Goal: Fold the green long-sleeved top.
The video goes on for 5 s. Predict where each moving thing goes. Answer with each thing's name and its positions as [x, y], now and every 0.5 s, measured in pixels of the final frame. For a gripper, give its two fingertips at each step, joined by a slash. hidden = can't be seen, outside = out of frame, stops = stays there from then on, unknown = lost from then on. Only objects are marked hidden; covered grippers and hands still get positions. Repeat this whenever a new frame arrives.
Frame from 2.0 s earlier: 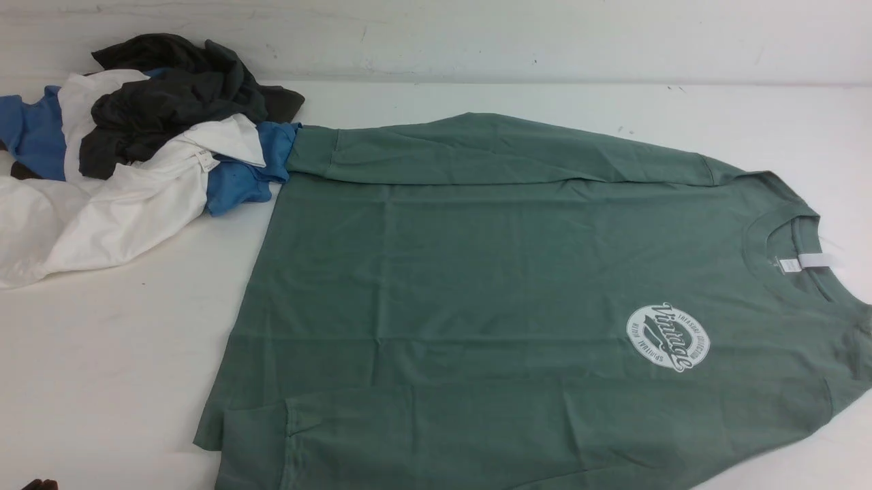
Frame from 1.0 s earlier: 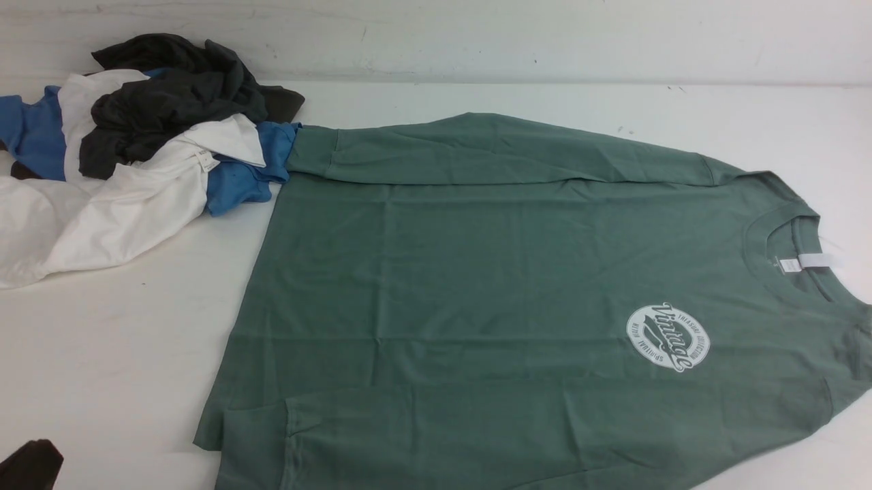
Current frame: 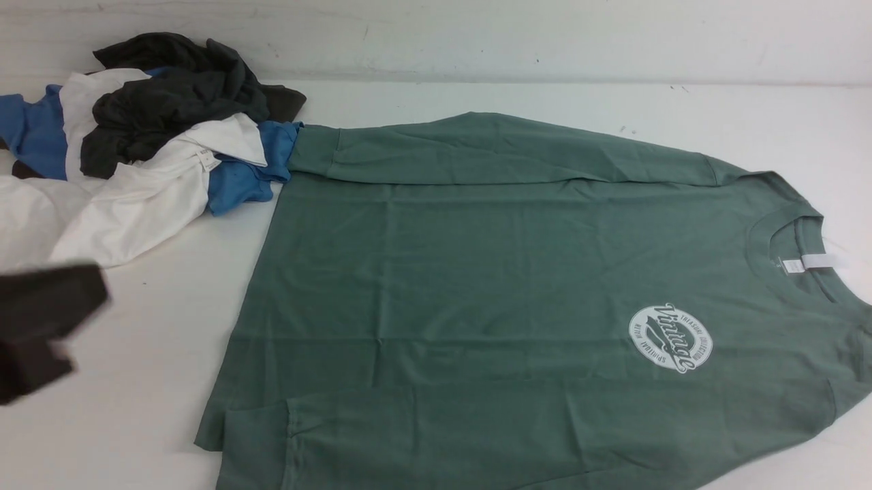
green long-sleeved top: [518, 320] [518, 320] [518, 320] [518, 320] [518, 320] [515, 317] [508, 298] [505, 287] stops
robot's left gripper: [82, 272]/[82, 272] outside [226, 414]/[226, 414] [221, 420]/[251, 424] [230, 418]/[259, 421] [228, 412]/[231, 412] [232, 220]/[235, 220] [235, 129]/[237, 129] [248, 187]/[250, 188] [230, 199]/[247, 203] [226, 181]/[228, 182]
robot's right gripper: outside outside [835, 373]/[835, 373] [757, 404]/[757, 404] [753, 392]/[753, 392] [749, 383]/[749, 383] [739, 359]/[740, 359] [735, 356]/[735, 356] [733, 357]/[733, 357] [737, 358]/[738, 358] [656, 396]/[670, 384]

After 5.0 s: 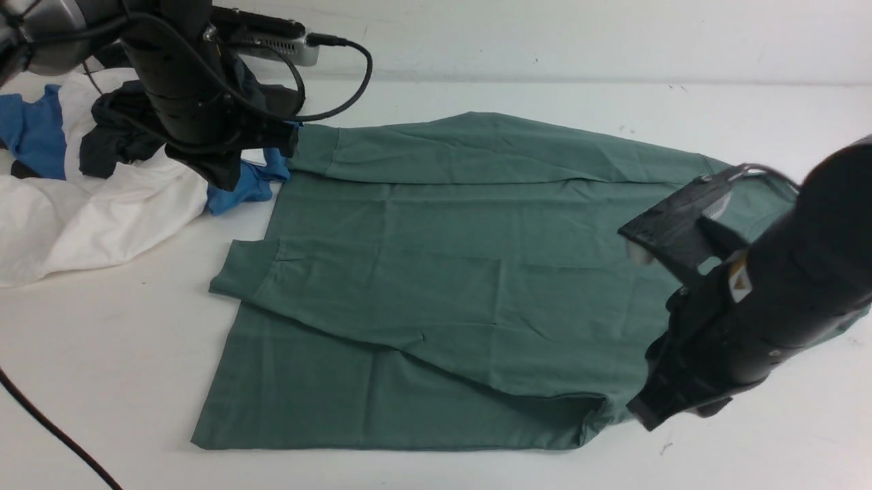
green long-sleeved top: [507, 289] [507, 289] [507, 289] [519, 299] [529, 318] [529, 327] stops
robot's left gripper: [226, 181]/[228, 182] [219, 321]/[219, 321] [208, 364]/[208, 364] [204, 355]/[204, 355] [204, 354]/[204, 354] [198, 353]/[198, 353] [201, 345]/[201, 345] [204, 356]/[204, 356] [207, 256]/[207, 256] [284, 173]/[290, 172] [289, 197]/[323, 194]
robot's right gripper: [656, 396]/[670, 384] [587, 406]/[625, 371] [602, 398]/[605, 395] [651, 409]/[653, 409] [684, 450]/[686, 449] outside [671, 415]/[681, 410] outside [713, 483]/[713, 483] [753, 470]/[753, 470] [745, 483]/[745, 483]

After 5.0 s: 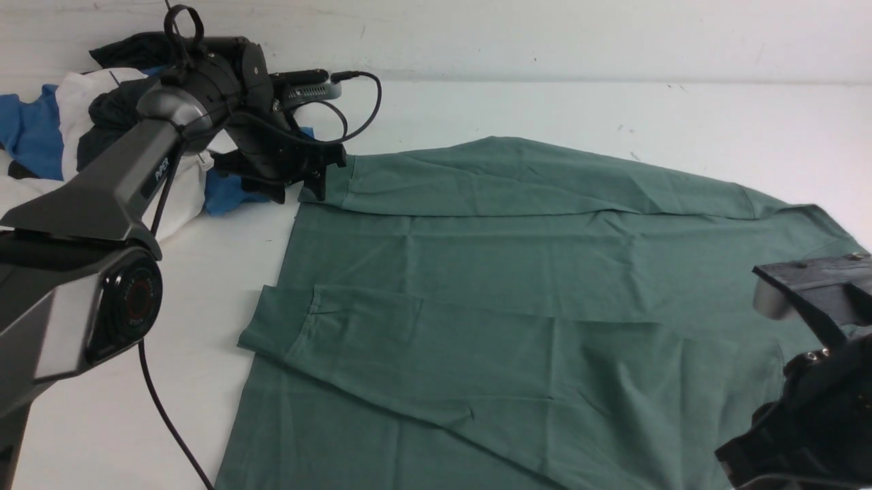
robot's left gripper: [289, 197]/[323, 194] [307, 198]/[328, 195] [315, 186]/[317, 186] [326, 157]/[328, 156] [340, 170]/[342, 170] [274, 276]/[276, 277] [276, 310]/[290, 312] [235, 392]/[271, 398] outside outside outside
robot's right gripper: [745, 483]/[745, 483] [741, 484]/[741, 484] [741, 484]/[741, 484] [740, 485]/[740, 485] [826, 441]/[826, 441] [856, 432]/[856, 432] [838, 443]/[838, 443] [831, 446]/[831, 446] [820, 432]/[820, 432] [815, 427]/[815, 427] [825, 446]/[825, 446]

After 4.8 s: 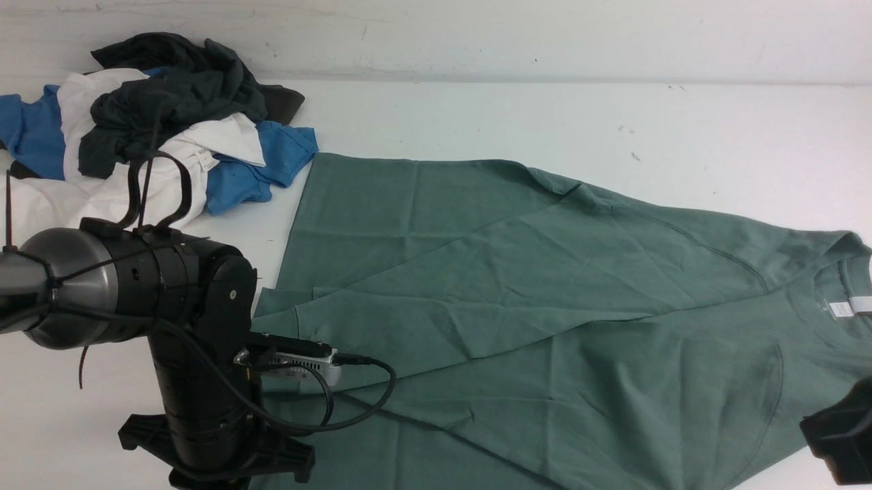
green long-sleeved top: [526, 336] [507, 347] [496, 353] [496, 353] [499, 368] [503, 333] [500, 296] [499, 271] [507, 279] stops
robot's left gripper: outside [171, 488]/[173, 488] outside outside [140, 486]/[142, 486] [153, 337]/[155, 337] [195, 183]/[197, 183] [233, 181]/[235, 181] [214, 195]/[227, 195] [214, 170]/[230, 171] [237, 216]/[275, 216]
robot's right gripper: [818, 432]/[818, 432] [773, 477]/[773, 477] outside outside outside [722, 441]/[724, 437] [654, 190]/[656, 188] [592, 197]/[594, 195] [563, 194]/[586, 179] [568, 182]/[604, 167] [552, 188]/[586, 173]

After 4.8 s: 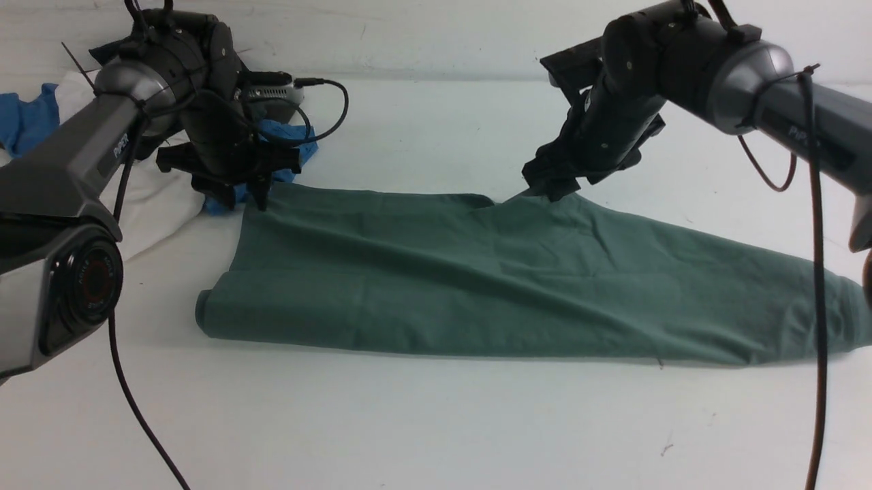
green long-sleeved top: [507, 279] [506, 278] [506, 278] [498, 273] [492, 270] [495, 275] [495, 275] [491, 272] [484, 260] [477, 244] [470, 227]
robot's left gripper: [235, 204]/[261, 205] [260, 209]/[294, 206] [281, 208]/[284, 208] [282, 147]/[285, 147] [260, 183]/[270, 184] [254, 203]/[279, 205] [252, 184]/[277, 188] [271, 191]/[273, 192] [271, 115]/[273, 115] [268, 116]/[270, 116] [260, 87]/[263, 88]
robot's right gripper: [553, 191]/[587, 175] [560, 187]/[595, 173] [569, 189]/[604, 181] [551, 179]/[585, 170] [540, 194]/[573, 188] [540, 195]/[572, 188] [540, 195]/[572, 188] [540, 196]/[572, 189] [533, 182]/[566, 177] [547, 198]/[551, 198] [563, 143]/[564, 143]

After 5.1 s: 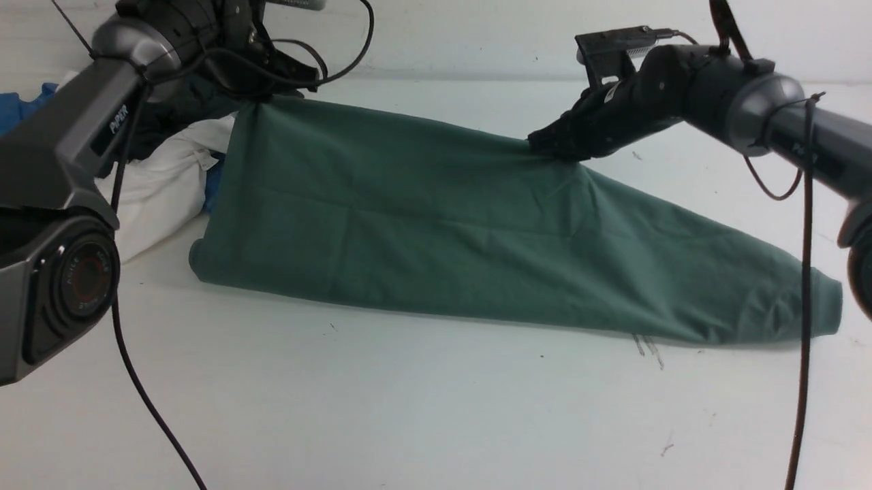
green long-sleeved top: [470, 229] [484, 238] [490, 243] [490, 246] [488, 253] [473, 274] [463, 289] [463, 289] [463, 289] [463, 289] [485, 287]
robot's left gripper: [263, 92]/[265, 93] [266, 124]/[275, 125] [215, 112]/[253, 117] [290, 207]/[290, 207] [278, 291]/[278, 291] [228, 355]/[228, 355] [204, 320]/[204, 320] [213, 372]/[213, 372] [204, 335]/[204, 335] [117, 235]/[118, 235] [94, 238]/[94, 238]
robot's right gripper: [562, 146]/[563, 146] [553, 162]/[560, 160] [548, 162]/[585, 155] [653, 188]/[654, 188] [769, 265]/[769, 265] [776, 267]/[776, 267] [765, 260]/[765, 260] [757, 248]/[757, 248] [816, 202]/[816, 202] [766, 215]/[810, 221] [750, 269]/[785, 276]

